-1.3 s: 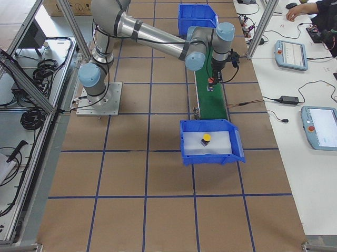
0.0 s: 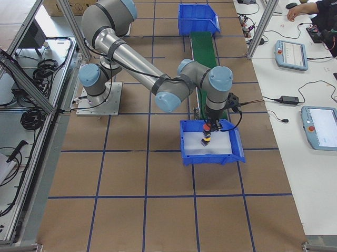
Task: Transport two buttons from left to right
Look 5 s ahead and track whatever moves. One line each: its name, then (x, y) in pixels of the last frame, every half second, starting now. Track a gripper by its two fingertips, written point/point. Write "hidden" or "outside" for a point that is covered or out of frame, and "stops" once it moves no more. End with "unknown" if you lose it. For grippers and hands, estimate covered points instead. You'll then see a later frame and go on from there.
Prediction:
red push button: (206, 130) (210, 132) (213, 134) (216, 136) (218, 139) (219, 140) (219, 139) (218, 140) stops
robot's right gripper: (209, 124)/(212, 130) (213, 125)/(216, 131) (219, 128)/(222, 134) (219, 130)/(222, 136) (221, 133)/(224, 139) (222, 133)/(225, 139) (221, 133)/(224, 139) (221, 134)/(224, 140) (220, 135)/(223, 142) (220, 136)/(223, 142) (221, 132)/(226, 144)

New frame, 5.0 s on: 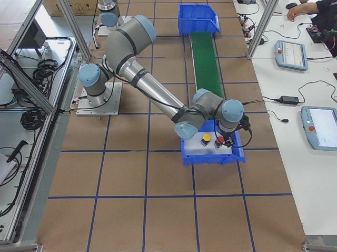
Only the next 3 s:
robot's right gripper: (221, 132)/(226, 144) (225, 120)/(233, 135) (226, 114)/(234, 128) (223, 115)/(231, 129) (224, 114)/(231, 127) (225, 106)/(234, 120) (217, 83)/(225, 95)

